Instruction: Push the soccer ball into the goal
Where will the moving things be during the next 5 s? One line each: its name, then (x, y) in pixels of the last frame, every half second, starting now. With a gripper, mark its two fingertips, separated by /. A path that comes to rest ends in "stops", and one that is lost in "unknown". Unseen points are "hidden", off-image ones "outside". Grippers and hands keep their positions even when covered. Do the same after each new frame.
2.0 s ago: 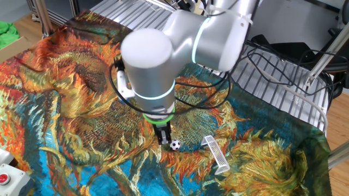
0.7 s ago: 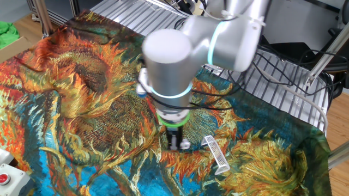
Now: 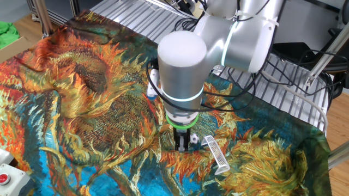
small black and white soccer ball: (194, 139) (193, 139) (193, 139) (193, 138) (192, 139) (191, 141) (189, 144) (186, 149) stops
gripper: (183, 146)/(183, 146) (184, 141)/(184, 141) (186, 132)/(186, 132) (192, 127)/(192, 127) (193, 127)/(193, 127) (193, 131)/(193, 131) (192, 135)/(192, 135) (191, 141)/(191, 141) (191, 142)/(191, 142) (191, 141)/(191, 141) (187, 138)/(187, 138)

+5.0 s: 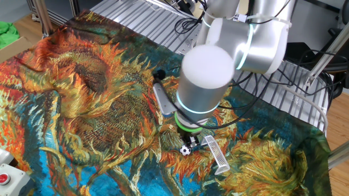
small black and white soccer ball: (185, 150) (185, 150) (185, 150) (185, 150) (185, 150) (188, 151) (194, 151) (199, 152) stops
gripper: (185, 138)/(185, 138) (178, 140)/(178, 140) (174, 143)/(174, 143) (170, 146)/(170, 146) (171, 146)/(171, 146) (186, 146)/(186, 146) (186, 147)/(186, 147) (182, 151)/(182, 151) (183, 155)/(183, 155) (180, 155)/(180, 155) (165, 157)/(165, 157)

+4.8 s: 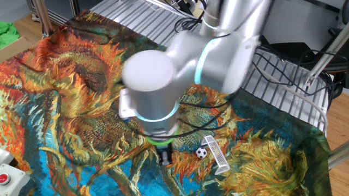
small black and white soccer ball: (201, 153) (201, 153) (201, 153) (201, 153) (201, 153) (201, 153) (201, 153) (201, 153) (201, 153) (203, 153) (210, 151)
gripper: (166, 157)/(166, 157) (165, 156)/(165, 156) (165, 156)/(165, 156) (165, 156)/(165, 156) (165, 156)/(165, 156) (167, 156)/(167, 156) (176, 155)/(176, 155) (184, 158)/(184, 158) (189, 156)/(189, 156) (192, 155)/(192, 155) (202, 154)/(202, 154)

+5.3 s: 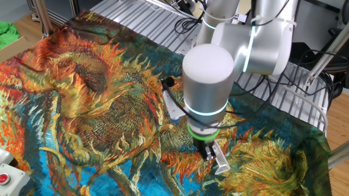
gripper: (204, 153)/(204, 153) (198, 157)/(198, 157) (193, 155)/(193, 155) (179, 147)/(179, 147) (165, 141)/(165, 141) (158, 140)/(158, 140) (158, 140)/(158, 140) (158, 140)/(158, 140) (158, 140)/(158, 140) (151, 133)/(151, 133) (141, 110)/(141, 110)

